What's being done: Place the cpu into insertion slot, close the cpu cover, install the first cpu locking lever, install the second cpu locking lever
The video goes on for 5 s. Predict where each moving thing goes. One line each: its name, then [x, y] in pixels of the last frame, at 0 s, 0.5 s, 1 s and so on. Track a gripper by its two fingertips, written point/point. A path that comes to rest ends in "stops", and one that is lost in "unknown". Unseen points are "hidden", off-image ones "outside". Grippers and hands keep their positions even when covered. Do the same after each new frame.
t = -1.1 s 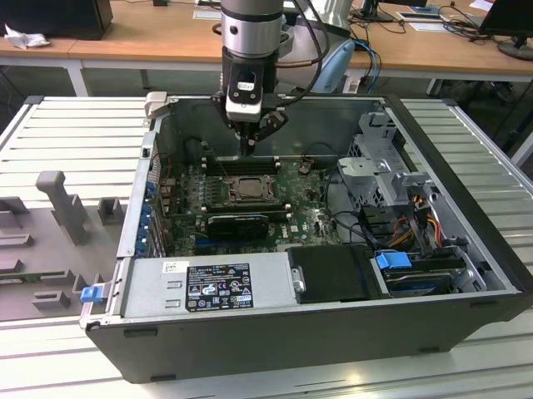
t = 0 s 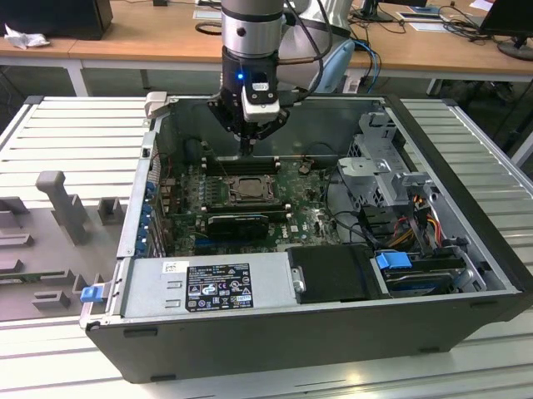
gripper: [246, 154]/[246, 154] [239, 156]/[238, 156] [238, 158]/[238, 158] [238, 160]/[237, 160] [223, 163]/[223, 163] [210, 165]/[210, 165] [207, 162]/[207, 162] [207, 158]/[206, 158] [208, 159]/[208, 159] [210, 159]/[210, 159] [213, 159]/[213, 159]

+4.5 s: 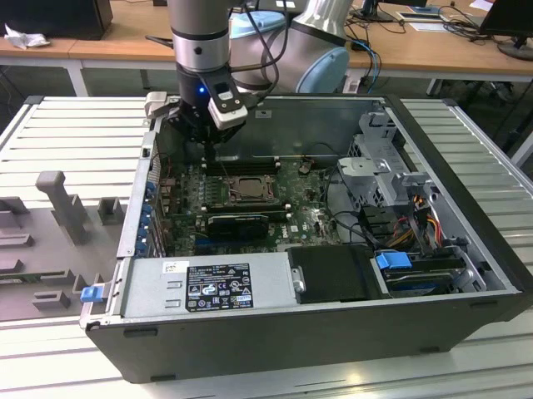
first metal cpu locking lever: [221, 162] [223, 162] [224, 162] [226, 162] [233, 164] [240, 167] [247, 169] stops
gripper: [210, 159]/[210, 159] [213, 159]/[213, 159] [216, 159]/[215, 159] [219, 159]/[218, 159] [224, 159]/[223, 159] [227, 159]/[227, 159] [230, 159]/[229, 159] [232, 159]/[232, 159] [234, 157]/[233, 157] [236, 161]/[236, 161] [238, 163]/[237, 163]

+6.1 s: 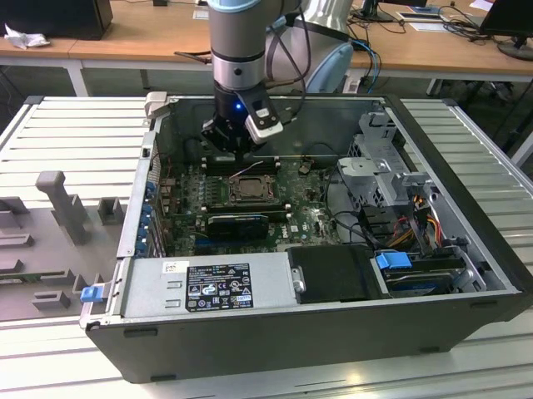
gripper: [239, 167]/[239, 167] [245, 168]/[244, 168] [251, 166]/[251, 166] [254, 169]/[253, 169] [256, 169]/[255, 169] [256, 172]/[256, 172] [256, 175]/[256, 175] [257, 177]/[256, 177] [257, 176]/[257, 176] [257, 173]/[257, 173] [257, 170]/[257, 170]

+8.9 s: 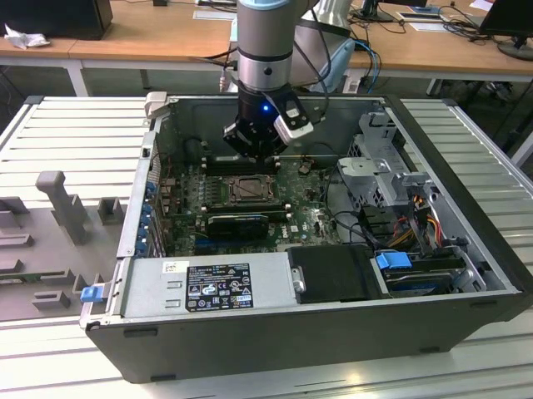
gripper: [259, 172]/[259, 172] [260, 179]/[260, 179] [260, 181]/[260, 181] [259, 178]/[259, 178] [260, 185]/[260, 185] [259, 185]/[258, 185] [259, 189]/[258, 189] [258, 193]/[258, 193] [251, 193]/[251, 193] [247, 197]/[246, 197] [247, 198]/[246, 198]

